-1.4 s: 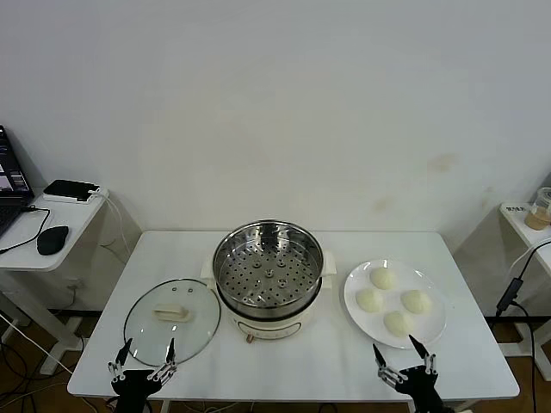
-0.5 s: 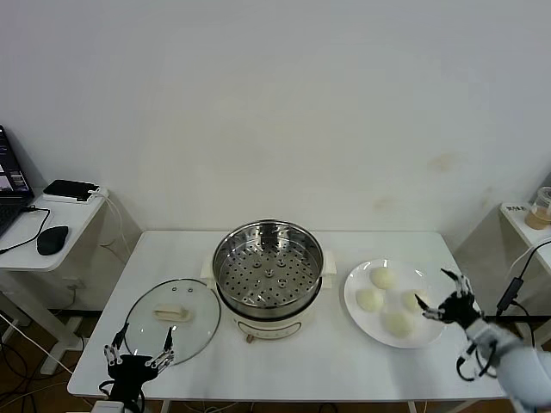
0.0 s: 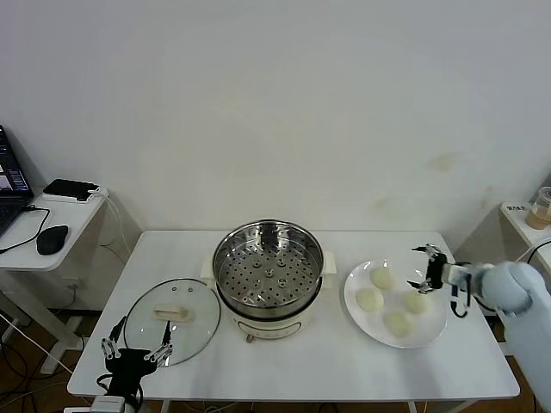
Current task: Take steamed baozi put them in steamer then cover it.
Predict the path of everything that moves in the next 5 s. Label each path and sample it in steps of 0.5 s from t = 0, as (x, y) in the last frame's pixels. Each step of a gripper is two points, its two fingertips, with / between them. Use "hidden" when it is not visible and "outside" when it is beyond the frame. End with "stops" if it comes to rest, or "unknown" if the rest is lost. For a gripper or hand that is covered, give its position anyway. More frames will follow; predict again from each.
white baozi: (383, 278) (383, 278) (383, 277) (383, 277) (375, 256) (366, 235) (346, 219) (290, 229) (271, 245) (264, 244) (265, 245)
robot's left gripper: (125, 318)/(167, 321) (114, 316)/(158, 319) (110, 314)/(155, 317) (107, 313)/(152, 316) (108, 311)/(153, 314) (112, 312)/(156, 315) (115, 316)/(157, 319) (110, 319)/(152, 322) (106, 319)/(149, 320) (101, 320)/(144, 322) (102, 315)/(145, 317)
robot's right gripper: (403, 253)/(401, 283) (389, 262)/(395, 290) (385, 264)/(391, 290) (382, 269)/(387, 288) (387, 267)/(391, 283) (381, 234)/(386, 251) (325, 203)/(333, 222) (275, 234)/(288, 249) (263, 236)/(279, 247) (255, 239)/(273, 248) (253, 230)/(279, 248)

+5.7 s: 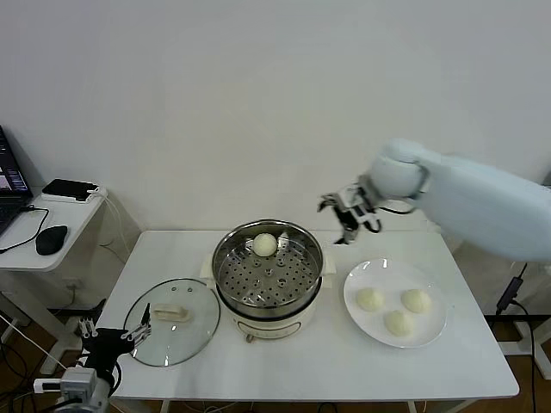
white baozi: (369, 299) (369, 299) (369, 299) (369, 297) (369, 294) (369, 291) (350, 246) (322, 227) (282, 247) (242, 266) (243, 267)
robot's left gripper: (105, 300)/(148, 304) (98, 293)/(142, 297) (89, 296)/(133, 299) (84, 297)/(129, 300) (84, 297)/(128, 300) (83, 294)/(128, 298) (85, 291)/(130, 295) (83, 289)/(128, 293) (79, 286)/(125, 289) stops
robot's right gripper: (342, 220)/(353, 252) (383, 269)/(390, 301) (382, 283)/(388, 314) (369, 282)/(375, 311) (367, 287)/(370, 307) (371, 279)/(374, 297) (358, 227)/(361, 247) (300, 214)/(302, 236) (253, 246)/(254, 267) (244, 258)/(244, 278) (244, 252)/(244, 279)

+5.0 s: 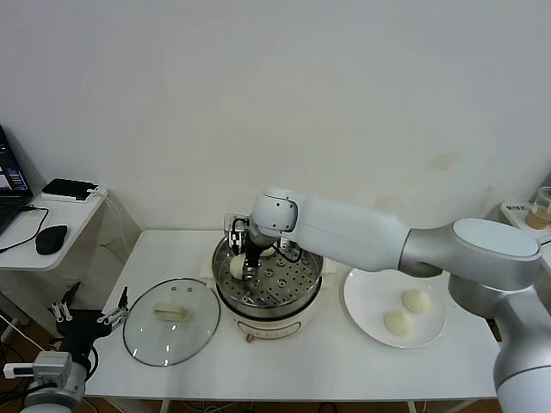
white baozi: (399, 323) (399, 323) (399, 323) (399, 323) (399, 323) (398, 321) (398, 318) (399, 313) (404, 299) (364, 281) (313, 261)
robot's left gripper: (79, 284)/(125, 287) (84, 280)/(130, 284) (91, 278)/(136, 283) (95, 281)/(139, 287) (91, 282)/(135, 288) (89, 283)/(133, 288) (89, 284)/(133, 289) (89, 283)/(133, 288) (89, 281)/(134, 286) (85, 280)/(130, 285) (80, 281)/(126, 285)
robot's right gripper: (244, 252)/(244, 279) (272, 225)/(277, 257) (350, 241)/(359, 274) (406, 284)/(418, 317) (409, 304)/(421, 336) (397, 305)/(407, 336) (394, 309)/(401, 334) (397, 303)/(403, 326) (403, 288)/(410, 311) (372, 239)/(379, 262) (305, 222)/(315, 244)

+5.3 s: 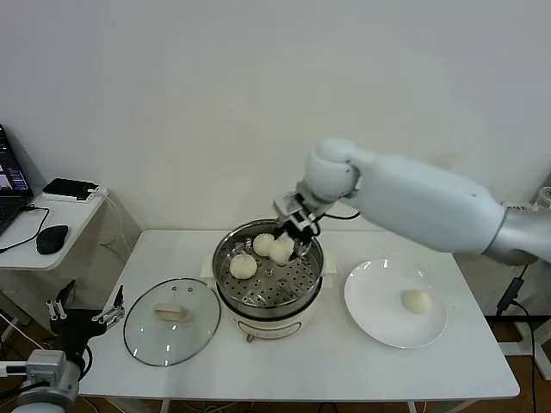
white baozi: (282, 250) (268, 272) (262, 288) stops
white baozi: (417, 301) (417, 301) (417, 301) (417, 301) (417, 301) (417, 301) (417, 301) (417, 301) (417, 301) (417, 300) (409, 287)
robot's left gripper: (74, 282)/(121, 286) (66, 283)/(113, 286) (64, 284)/(112, 286) (63, 282)/(111, 285) (68, 276)/(115, 280) (81, 274)/(125, 280) (81, 278)/(125, 284) (76, 281)/(120, 286) (77, 282)/(121, 287) (78, 281)/(122, 286) (74, 278)/(119, 283)
robot's right gripper: (274, 244)/(287, 265) (257, 270)/(275, 288) (252, 282)/(273, 297) (257, 266)/(285, 287) (308, 228)/(324, 259) (394, 256)/(403, 288) (432, 285)/(441, 317) (421, 288)/(429, 318) (415, 286)/(422, 314) (416, 289)/(420, 311) (417, 282)/(420, 299)

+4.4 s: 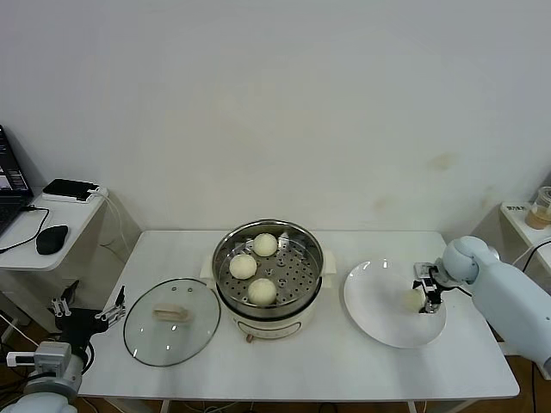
white baozi: (417, 301) (418, 295) (376, 257) (336, 230) (303, 250) (291, 259) (294, 263) stops
robot's left gripper: (78, 282)/(122, 286) (75, 279)/(120, 283) (73, 276)/(118, 281) (73, 275)/(119, 279) (66, 272)/(114, 276) (64, 272)/(111, 276) (65, 273)/(112, 277) (65, 273)/(112, 277) (69, 272)/(116, 275) (90, 274)/(133, 278) (93, 275)/(132, 289)
robot's right gripper: (415, 289)/(420, 312) (417, 287)/(421, 304) (392, 244)/(396, 263) (328, 219)/(331, 240) (295, 243)/(297, 263) (295, 253)/(297, 272) (297, 253)/(299, 273) (298, 236)/(299, 267) (298, 220)/(290, 253) (327, 196)/(302, 222) (424, 241)/(387, 251)

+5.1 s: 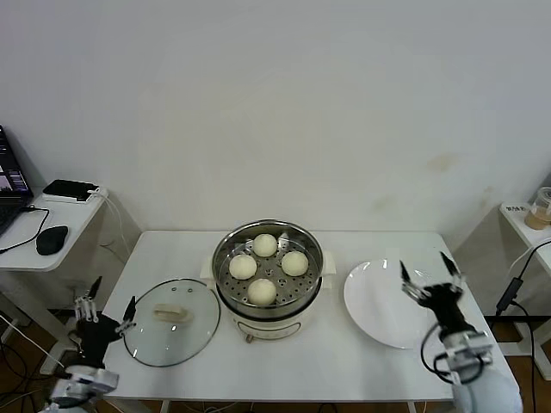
glass lid with cream handle: (172, 322) (172, 322) (172, 322) (172, 322) (172, 322) (172, 322) (169, 320) (164, 321) (145, 312) (120, 291) (145, 271)
robot's left gripper: (98, 277)/(133, 295) (135, 301)/(145, 324) (148, 300)/(151, 323) (158, 295)/(159, 317) (163, 285)/(164, 307) (168, 282)/(169, 303) (167, 290)/(168, 299) (164, 294)/(164, 296) (145, 286)/(146, 288) (107, 261)/(108, 263) (135, 239)/(136, 241)
robot's right gripper: (441, 253)/(403, 260) (489, 292)/(446, 291) (498, 310)/(455, 306) (501, 315)/(457, 312) (503, 319)/(459, 316) (502, 320)/(458, 317) (500, 318)/(456, 316) (498, 314)/(453, 312) (488, 310)/(444, 310) (478, 307)/(436, 309) (465, 306)/(424, 309)

